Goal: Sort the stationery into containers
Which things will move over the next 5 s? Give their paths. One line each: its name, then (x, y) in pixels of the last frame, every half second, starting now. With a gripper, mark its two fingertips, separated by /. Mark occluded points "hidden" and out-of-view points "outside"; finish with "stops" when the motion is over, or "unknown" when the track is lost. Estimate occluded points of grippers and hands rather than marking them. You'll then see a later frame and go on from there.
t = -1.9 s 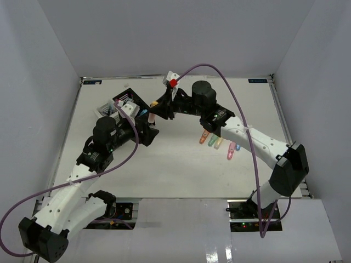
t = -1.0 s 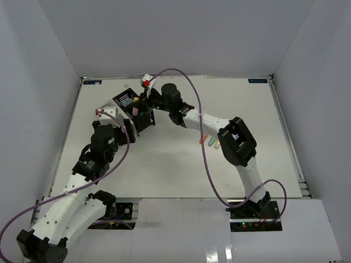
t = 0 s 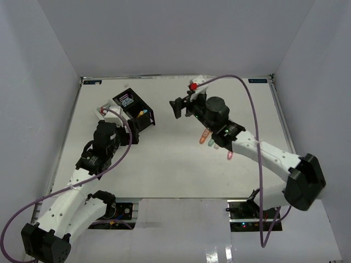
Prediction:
yellow highlighter: (219, 142) (219, 142) (219, 142) (219, 141) (217, 134) (216, 127) (213, 122) (203, 123) (193, 124) stops
robot's left gripper: (119, 130)/(137, 130) (137, 133)/(152, 134) (137, 135)/(153, 137) (137, 135)/(152, 138) (137, 136)/(152, 138) (138, 136)/(153, 139) (151, 132)/(163, 134) (168, 125)/(178, 130) (184, 121)/(194, 124) (191, 119)/(197, 120) (193, 119)/(195, 119)
robot's right gripper: (170, 101)/(187, 92) (217, 132)/(236, 131) (218, 136)/(231, 137) (218, 136)/(228, 137) (219, 138)/(227, 140) (222, 138)/(226, 138) (211, 121)/(215, 120) (199, 123)/(202, 120) (192, 125)/(195, 122) (189, 126)/(193, 123) (189, 126)/(192, 123)

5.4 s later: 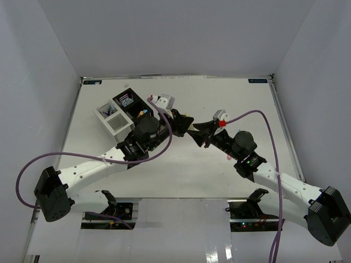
robot's left gripper: (191, 117)/(193, 118) (190, 117)/(192, 118) (193, 117)/(195, 118) (191, 118)/(199, 121) (192, 121)/(199, 124) (194, 121)/(198, 123) (194, 121)/(197, 123) (191, 121)/(196, 124) (192, 120)/(197, 124) (195, 120)/(199, 123) (197, 121)/(199, 122)

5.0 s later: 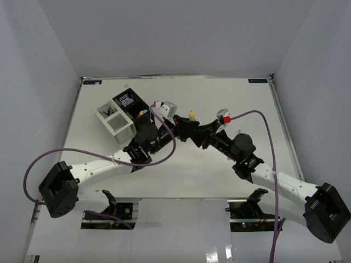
yellow highlighter: (192, 118) (187, 119) (183, 119) (166, 119) (152, 122) (148, 122) stops
yellow highlighter cap: hidden hidden (214, 128) hidden (214, 128) (214, 128) (215, 128) (216, 128) hidden hidden (218, 135)
green highlighter: hidden hidden hidden hidden (212, 138) (212, 138) (212, 138) (213, 140) (214, 143) stops
robot's left gripper: (197, 121)/(199, 122) (196, 122)/(198, 123) (186, 121)/(189, 123) (169, 122)/(172, 123) (151, 129)/(153, 131) (147, 127)/(150, 129) stops
robot's right gripper: (186, 130)/(189, 127) (184, 135)/(193, 126) (195, 137)/(210, 129) (206, 123)/(222, 115) (205, 123)/(214, 110) (208, 130)/(213, 120) (209, 134)/(214, 125) (212, 133)/(218, 126) (215, 133)/(219, 130) (215, 139)/(222, 134) (213, 137)/(220, 131)

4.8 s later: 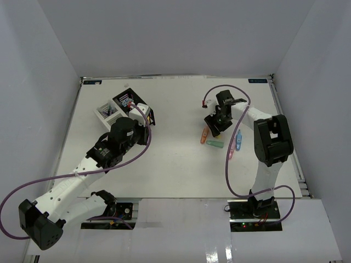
yellow highlighter: (148, 122) (148, 122) (154, 125) (162, 130) (172, 122) (168, 120) (166, 120) (165, 120) (165, 119) (164, 119) (163, 122)
yellow highlighter cap: (218, 135) (218, 135) hidden hidden (187, 104) (173, 106) (170, 106) (169, 107) (167, 109) (166, 111) (164, 114)
robot's left gripper: (147, 128)/(150, 129) (147, 128)/(150, 130) (148, 129)/(151, 130) (163, 133)/(165, 135) (177, 124)/(178, 126) (172, 123)/(174, 125) (169, 122)/(172, 124) (169, 122)/(171, 124) (168, 121)/(170, 123) (168, 121)/(170, 123) (166, 124)/(168, 127)
robot's right gripper: (213, 136)/(220, 131) (213, 137)/(219, 131) (214, 135)/(217, 132) (209, 106)/(213, 103) (184, 102)/(188, 101) (169, 105)/(174, 104) (167, 104)/(172, 103) (164, 107)/(169, 105) (164, 107)/(168, 106) (162, 109)/(167, 108) (161, 114)/(165, 112)

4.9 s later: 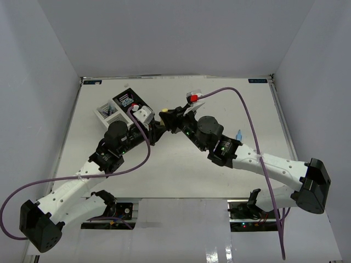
yellow highlighter: (162, 122) (164, 123) (165, 124) (165, 124) (165, 124) (169, 128) (174, 135) (175, 139) stops
yellow highlighter cap: (164, 113) (166, 114) (167, 115) (167, 115) (167, 115) (172, 121) (177, 129) (179, 134) stops
robot's left gripper: (166, 124)/(168, 126) (167, 125)/(169, 128) (169, 126)/(171, 128) (169, 125)/(171, 127) (169, 124)/(171, 127) (170, 126)/(172, 128) (180, 139)/(180, 142) (180, 143)/(180, 146) stops
robot's right gripper: (160, 113)/(165, 111) (161, 114)/(166, 112) (163, 114)/(168, 112) (162, 117)/(169, 113) (160, 118)/(172, 112) (169, 117)/(187, 107) (183, 123)/(199, 104) (179, 137)/(182, 116) (177, 137)/(178, 118) (174, 134)/(175, 119) (174, 132)/(174, 120)

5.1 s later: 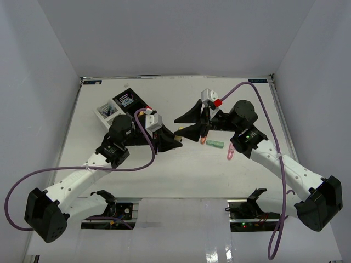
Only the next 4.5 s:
yellow highlighter: (178, 138) (179, 138) (181, 137) (183, 137) (184, 136) (185, 137) (185, 137) (184, 139) (182, 142) (182, 142)
yellow highlighter cap: (180, 131) (181, 131) (183, 130) (186, 129) (187, 129) (187, 129) (188, 129) (187, 130) stops
robot's left gripper: (182, 141)/(183, 144) (184, 140)/(184, 143) (186, 140)/(186, 143) (189, 139)/(189, 141) (190, 138)/(190, 141) (191, 139)/(191, 141) (191, 138)/(191, 141) (189, 141)/(189, 143) stops
robot's right gripper: (174, 131)/(174, 120) (174, 129)/(174, 124) (175, 129)/(175, 125) (178, 128)/(178, 124) (179, 128)/(179, 123) (179, 130)/(180, 125) (179, 130)/(180, 125) (178, 131)/(179, 127) (178, 137)/(178, 130) (178, 137)/(180, 125)

